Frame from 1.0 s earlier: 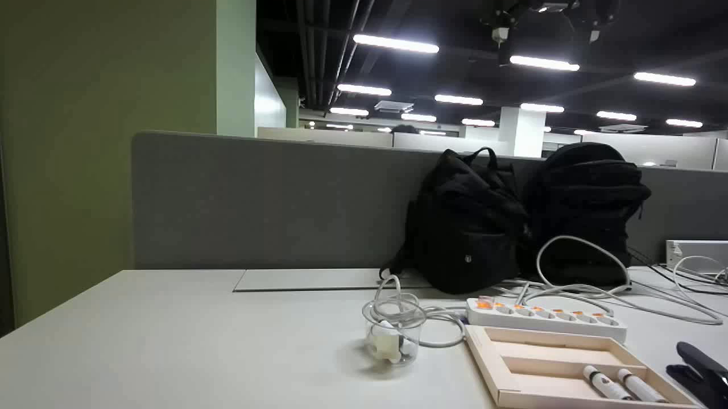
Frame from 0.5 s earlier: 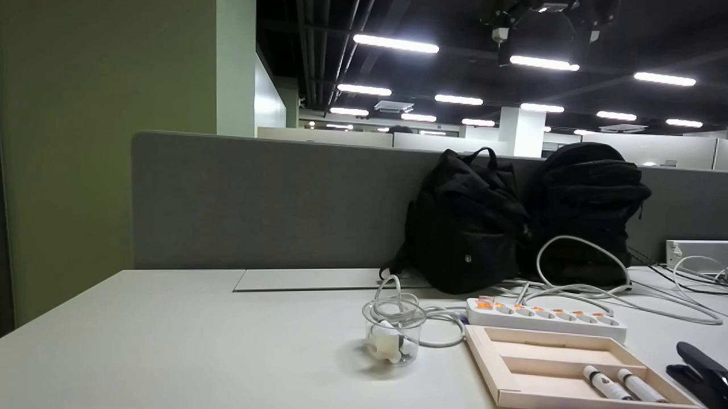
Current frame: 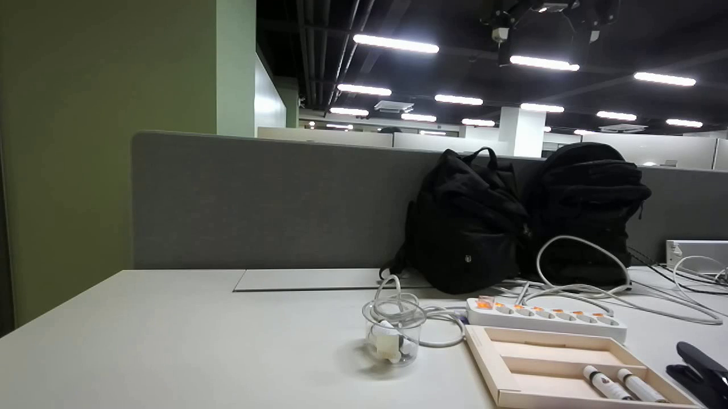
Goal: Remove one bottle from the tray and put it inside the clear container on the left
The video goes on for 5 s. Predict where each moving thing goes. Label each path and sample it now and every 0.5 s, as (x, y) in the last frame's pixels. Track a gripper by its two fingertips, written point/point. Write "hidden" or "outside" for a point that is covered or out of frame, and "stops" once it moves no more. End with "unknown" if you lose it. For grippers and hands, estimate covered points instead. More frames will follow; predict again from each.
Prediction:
white bottle with black cap: (610, 389) (610, 389) (610, 389) (610, 389) (610, 389) (610, 389) (610, 389) (609, 388) (608, 388) (601, 388) (575, 373)
robot gripper: (504, 65)/(577, 68) (504, 65)/(577, 68) (504, 65)/(577, 68) (503, 83)/(571, 91) (547, 177)/(599, 185) (594, 207)/(653, 220) (598, 235)/(656, 251) (586, 294)/(641, 302) (573, 353)/(626, 352) (564, 390)/(607, 385) (550, 371)/(574, 368)

